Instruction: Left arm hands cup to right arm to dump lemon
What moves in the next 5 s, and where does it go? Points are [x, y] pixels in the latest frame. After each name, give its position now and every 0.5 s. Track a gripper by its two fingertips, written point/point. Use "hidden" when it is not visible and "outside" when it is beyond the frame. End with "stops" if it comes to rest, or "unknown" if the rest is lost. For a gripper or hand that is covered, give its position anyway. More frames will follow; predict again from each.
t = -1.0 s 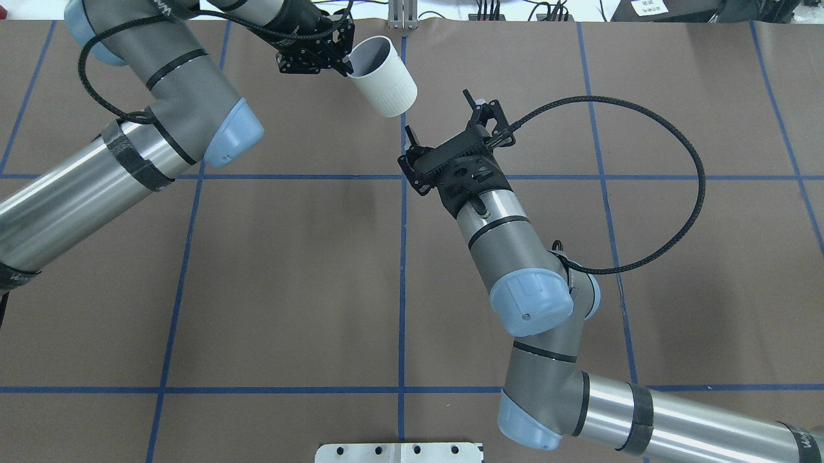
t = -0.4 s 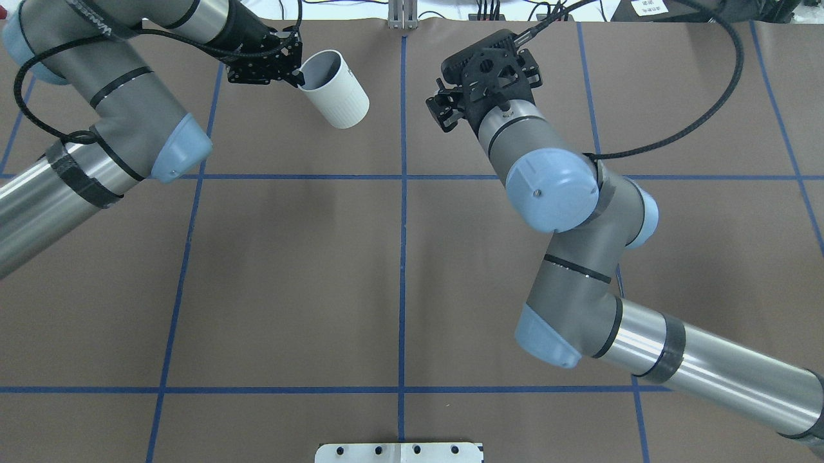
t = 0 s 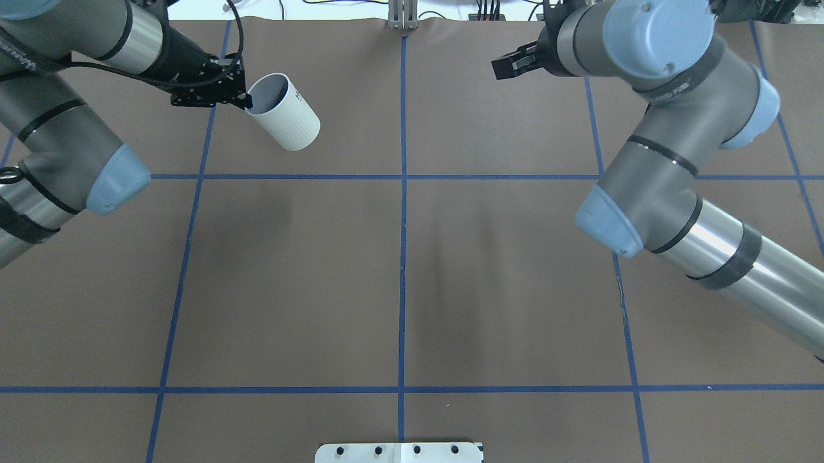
white mug: [283, 112] [223, 141] [153, 174] [90, 211] [82, 213] stops
robot's left gripper: [248, 104]/[249, 103] [168, 137]/[170, 137] [95, 175]/[97, 175] [56, 199]/[58, 199] [47, 198]/[49, 198] [42, 195]/[58, 198] outside/[8, 178] outside outside outside outside
robot's right gripper: [504, 64]/[556, 42] [595, 48]/[649, 38] [719, 38]/[772, 28] [809, 48]/outside outside outside outside outside outside outside outside

